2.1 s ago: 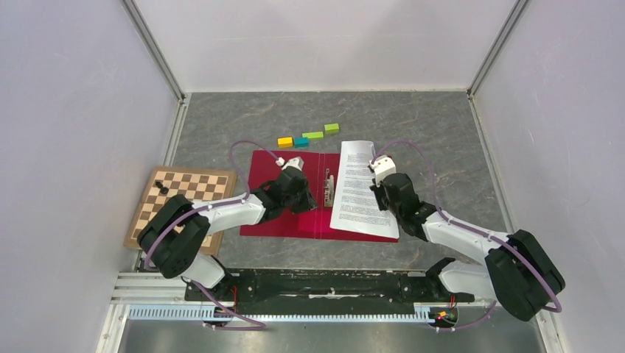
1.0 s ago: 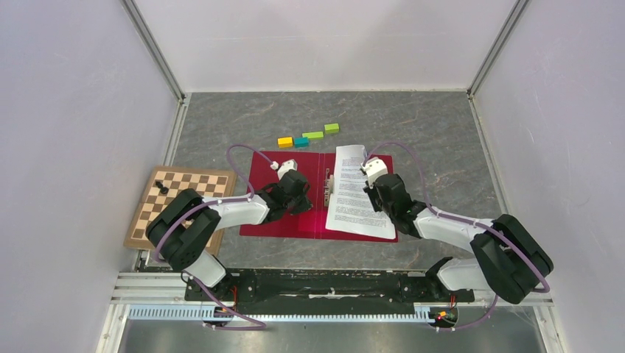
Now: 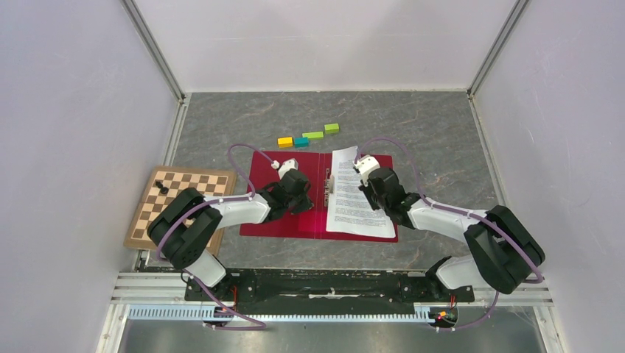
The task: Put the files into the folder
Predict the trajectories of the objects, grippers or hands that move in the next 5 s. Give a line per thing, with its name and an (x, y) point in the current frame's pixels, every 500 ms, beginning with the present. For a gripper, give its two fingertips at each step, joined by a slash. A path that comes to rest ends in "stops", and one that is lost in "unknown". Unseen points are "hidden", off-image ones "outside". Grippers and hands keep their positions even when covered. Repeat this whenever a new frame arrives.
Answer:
robot's left gripper: (312, 203)/(312, 203) (312, 202)/(312, 202) (312, 202)/(312, 202) (312, 202)/(312, 202) (313, 203)/(313, 203) (324, 200)/(325, 199) (336, 212)/(336, 212) (338, 212)/(338, 212) (337, 211)/(337, 211) (337, 210)/(337, 210) (333, 201)/(336, 200)
robot's right gripper: (371, 193)/(371, 193) (373, 194)/(373, 194) (371, 196)/(372, 196) (371, 198)/(371, 198) (372, 200)/(372, 200) (372, 199)/(372, 199) (371, 199)/(371, 199) (370, 198)/(373, 196) (367, 195)/(388, 185) (377, 185)/(402, 177) (363, 181)/(386, 173)

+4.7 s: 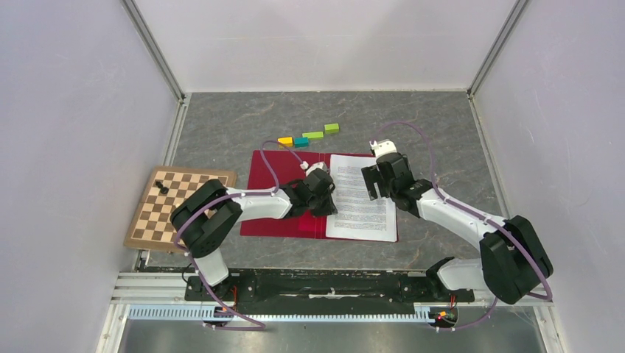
robot's left gripper: (336, 210)/(336, 210) (309, 186)/(310, 185) (269, 198)/(269, 198) (269, 205)/(269, 205) (269, 206)/(269, 206) (270, 206)/(270, 206) (271, 204)/(271, 204) (275, 211)/(275, 211) (281, 211)/(281, 211) (286, 209)/(286, 209) (277, 198)/(277, 198)
robot's right gripper: (373, 187)/(398, 178) (356, 180)/(377, 173) (341, 175)/(353, 171) (330, 182)/(335, 181) (331, 183)/(332, 183) (331, 184)/(332, 184) (330, 185)/(332, 184) (333, 192)/(335, 192) (336, 192)/(339, 191) (335, 190)/(339, 189) (365, 163)/(386, 162)

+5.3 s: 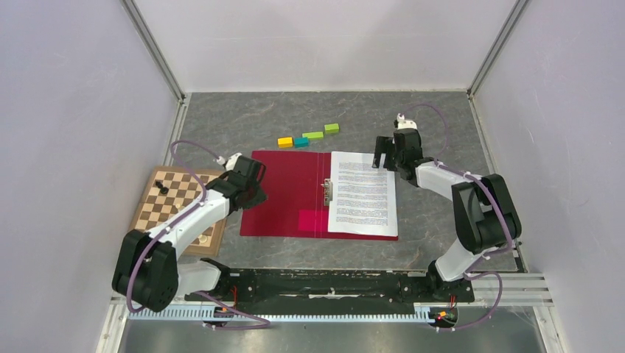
red folder: (320, 195) (320, 195) (321, 195) (324, 195) (331, 193) stops
printed white paper sheets: (362, 194) (362, 194) (363, 194) (365, 191) (372, 186) stops
robot's left gripper: (257, 201)/(263, 198) (237, 215)/(255, 204) (240, 214)/(258, 203) (247, 210)/(264, 198) (258, 215)/(276, 204) (257, 208)/(275, 199) (280, 215)/(287, 212) stops
robot's right gripper: (375, 159)/(399, 161) (373, 162)/(396, 164) (370, 161)/(393, 163) (370, 161)/(393, 162) (375, 161)/(398, 162) (380, 161)/(404, 162) (356, 163)/(378, 158) (328, 170)/(338, 165) (331, 178)/(334, 176) (333, 178)/(335, 178) (338, 184)/(338, 184)

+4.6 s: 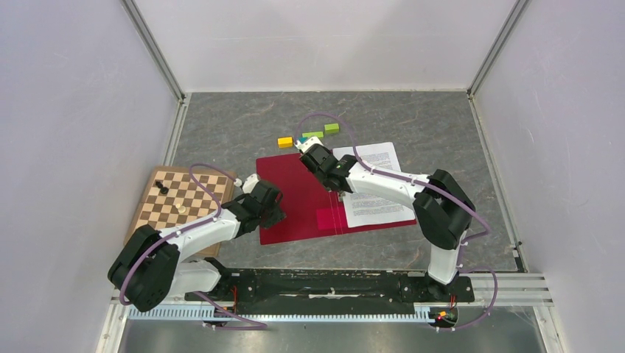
printed white paper sheets: (373, 185) (375, 185) (377, 184) (379, 179) (380, 175) stops
robot's left gripper: (278, 218)/(284, 214) (280, 217)/(284, 214) (281, 216)/(282, 215) (282, 216)/(282, 216) (290, 216)/(290, 216) (295, 214)/(295, 214) (297, 214)/(297, 214) (297, 214)/(297, 214) (293, 217)/(293, 217) (280, 208)/(294, 203) (269, 204)/(285, 196)
robot's right gripper: (334, 178)/(334, 178) (339, 185)/(339, 185) (342, 190)/(342, 190) (346, 191)/(346, 191) (350, 186)/(350, 186) stops

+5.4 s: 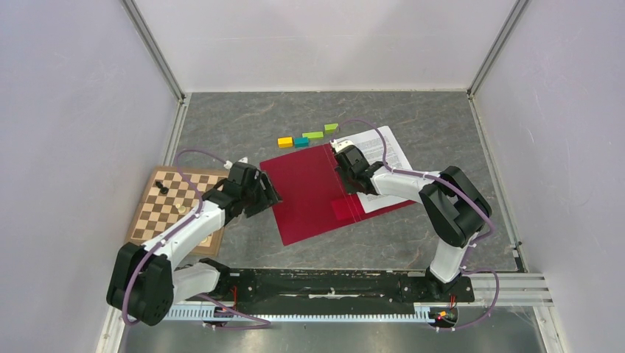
red folder: (340, 185) (340, 186) (343, 184) (342, 185) (342, 185) (342, 186) (340, 189) (336, 190) (342, 190) (351, 187) (357, 187)
printed white paper sheets: (381, 171) (382, 171) (385, 169) (384, 171) (384, 172) (382, 176) (374, 182) (363, 187) stops
robot's left gripper: (264, 207)/(281, 199) (268, 218)/(285, 209) (271, 216)/(287, 207) (279, 213)/(292, 203) (283, 202)/(293, 191) (285, 190)/(294, 179) (287, 182)/(298, 173) (286, 175)/(302, 168) (298, 168)/(316, 163) (328, 162)/(346, 159) (356, 158)/(375, 155)
robot's right gripper: (350, 185)/(352, 185) (351, 186)/(352, 185) (354, 181)/(355, 180) (356, 179)/(357, 179) (356, 180)/(357, 179) (354, 191)/(355, 191) (343, 198)/(344, 198) (324, 205)/(331, 202) (326, 185)/(346, 178) (357, 157)/(383, 153) (378, 147)/(410, 146)

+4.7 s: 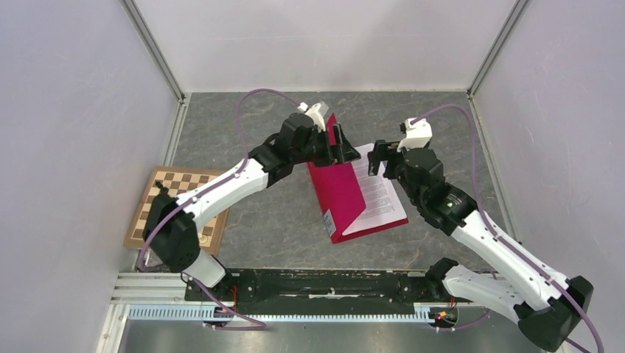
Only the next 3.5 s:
robot's left gripper: (341, 158)/(360, 156) (353, 161)/(372, 158) (317, 179)/(337, 174) (301, 194)/(321, 188) (299, 196)/(319, 190) (298, 196)/(318, 189) (287, 177)/(308, 172) (275, 172)/(298, 169)
robot's right gripper: (369, 152)/(398, 150) (375, 153)/(406, 151) (375, 173)/(402, 172) (372, 188)/(398, 188) (368, 196)/(393, 196) (360, 210)/(384, 208) (363, 184)/(390, 182) (364, 180)/(391, 178)

